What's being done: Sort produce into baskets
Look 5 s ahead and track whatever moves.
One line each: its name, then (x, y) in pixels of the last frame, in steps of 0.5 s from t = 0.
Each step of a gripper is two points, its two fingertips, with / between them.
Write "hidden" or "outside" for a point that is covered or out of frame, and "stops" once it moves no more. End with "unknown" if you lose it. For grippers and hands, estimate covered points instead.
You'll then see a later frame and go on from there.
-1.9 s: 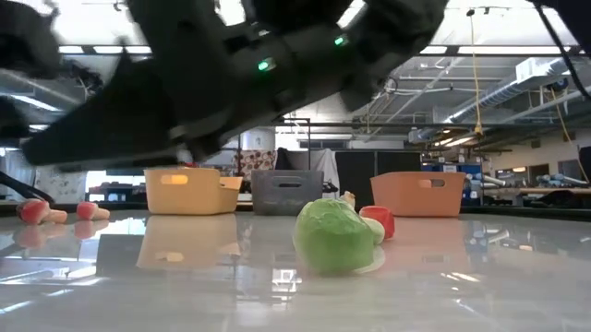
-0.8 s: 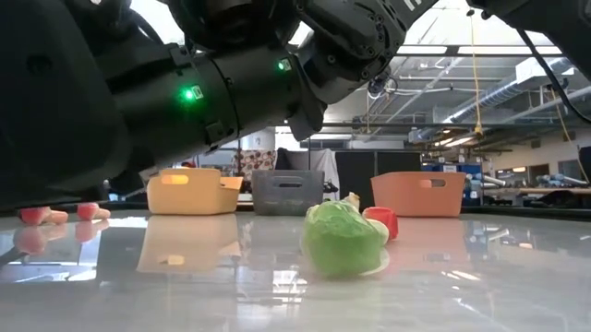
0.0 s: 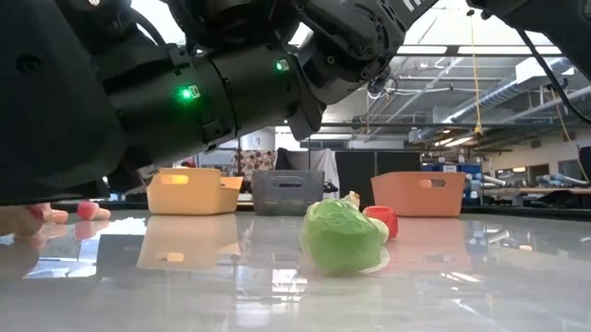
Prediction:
small green toy vegetable: hidden hidden hidden hidden hidden hidden hidden hidden (36, 170) (190, 115) (226, 104)
large red-capped mushroom: (14, 219) hidden hidden hidden hidden hidden hidden hidden (26, 218) (23, 217) (21, 217)
robot's left gripper: outside outside outside outside outside outside outside outside (23, 180)/(3, 181) (205, 121)/(198, 125) (238, 114)/(232, 118)
robot's right gripper: outside outside outside outside outside outside outside outside/(2, 252) (164, 203)/(166, 206) (233, 85)/(233, 93) (237, 97)/(237, 102)

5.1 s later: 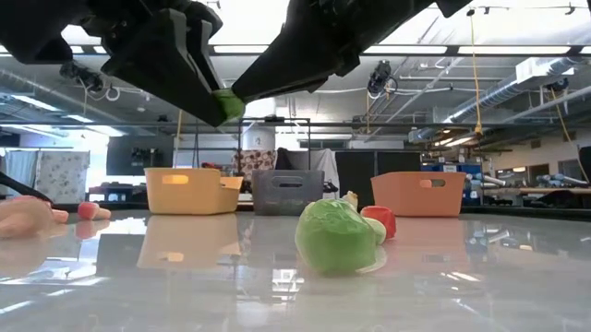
small green toy vegetable: (227, 104) (238, 104) hidden hidden (299, 219) hidden hidden hidden (286, 133) hidden hidden
robot's left gripper: (241, 111)/(235, 115) (239, 114)/(234, 118) (211, 137)/(205, 145) (161, 184)/(144, 196) (211, 177)/(200, 179) (218, 169)/(220, 169) (215, 173)/(222, 180) (258, 156)/(269, 159) (249, 129)/(263, 127) (184, 145)/(187, 149) (132, 122)/(137, 117)
robot's right gripper: (237, 98)/(237, 101) (250, 100)/(250, 100) (297, 128)/(297, 128) (329, 205)/(325, 204) (312, 188)/(306, 194) (294, 229)/(293, 226) (292, 228)/(293, 226) (285, 153)/(287, 153) (274, 146)/(278, 147) (263, 122)/(275, 129) (244, 102)/(252, 115)

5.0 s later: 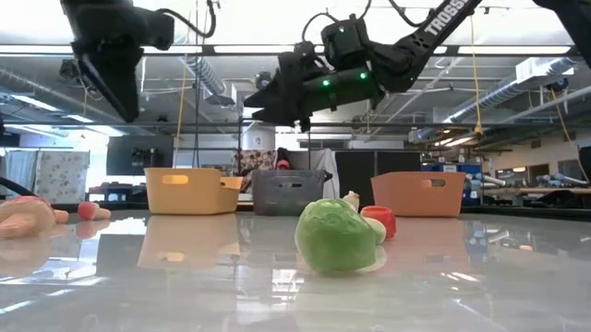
small red-capped mushroom: (92, 211) (92, 211) (92, 211) (92, 211) (108, 205) (186, 173) (240, 134) (255, 116) hidden hidden hidden
robot's left gripper: (132, 122)/(137, 117) (93, 168)/(97, 171) (88, 192)/(93, 194) (95, 193)/(101, 194) (86, 210)/(91, 214) (148, 203)/(150, 202) (255, 113)/(252, 111) (255, 113)/(251, 114) (253, 114)/(249, 114) (203, 174)/(204, 174) (208, 171)/(215, 166)
robot's right gripper: (244, 102)/(252, 115) (243, 112)/(249, 129) (241, 108)/(243, 127) (243, 111)/(244, 130) (247, 117)/(248, 134) (266, 153)/(269, 168) (263, 134)/(267, 150) (255, 108)/(259, 123) (255, 107)/(256, 108) (323, 132)/(323, 133) (405, 154)/(408, 153)

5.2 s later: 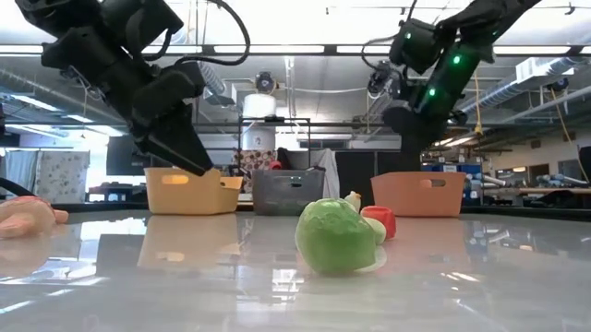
small red-capped mushroom: (43, 213) (57, 210) (70, 206) (83, 203) (139, 154) (196, 105) (244, 72) (273, 103) (358, 135) (407, 155) hidden
robot's left gripper: (204, 174)/(211, 167) (62, 197)/(34, 193) (55, 201)/(35, 202) (75, 213)/(65, 214) (222, 99)/(216, 93) (247, 74)/(244, 68) (246, 76)/(244, 68) (229, 113)/(232, 105) (224, 119)/(228, 113) (224, 117)/(230, 112) (129, 171)/(128, 170)
robot's right gripper: (401, 157)/(411, 155) (360, 121)/(372, 127) (341, 133)/(353, 138) (331, 117)/(343, 126) (269, 85)/(275, 112) (244, 55)/(249, 79) (241, 57)/(242, 63) (268, 92)/(269, 93) (361, 133)/(361, 133) (404, 154)/(409, 152) (373, 136)/(386, 138)

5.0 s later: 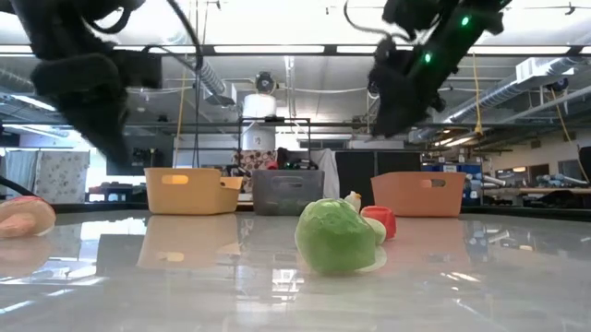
beige mushroom: hidden hidden hidden (56, 211) (56, 211) (56, 211) (77, 206) (128, 195) (228, 84) (254, 71) (269, 83)
robot's left gripper: (129, 171)/(128, 170) (45, 191)/(43, 193) (12, 217)/(8, 221) (51, 216)/(51, 216) (73, 183)/(72, 184) (43, 208)/(38, 220) (72, 212)/(63, 219) (123, 196)/(118, 196) (229, 84)/(219, 82) (259, 67)/(252, 70) (266, 62)/(260, 65)
robot's right gripper: (373, 136)/(386, 138) (348, 122)/(360, 128) (345, 130)/(357, 135) (334, 118)/(346, 127) (334, 117)/(346, 127) (335, 118)/(346, 127) (335, 117)/(345, 127) (326, 112)/(337, 123) (270, 81)/(280, 104) (260, 48)/(268, 80) (264, 62)/(266, 68)

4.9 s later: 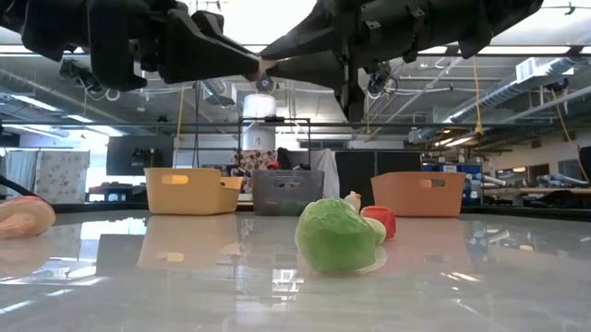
beige mushroom: (260, 68) (306, 144) (404, 157) (416, 162) hidden hidden hidden hidden hidden hidden hidden
robot's left gripper: (266, 64)/(260, 67) (259, 80)/(262, 79) (224, 153)/(230, 154) (218, 167)/(221, 168) (29, 155)/(12, 137) outside outside outside outside outside outside
robot's right gripper: (263, 56)/(267, 71) (309, 134)/(310, 135) (405, 152)/(407, 152) (414, 159)/(424, 157) (356, 149)/(369, 150) (343, 151)/(355, 153) (342, 150)/(353, 152) (334, 144)/(346, 148) (332, 143)/(342, 147) (334, 146)/(344, 149) (321, 131)/(330, 139)

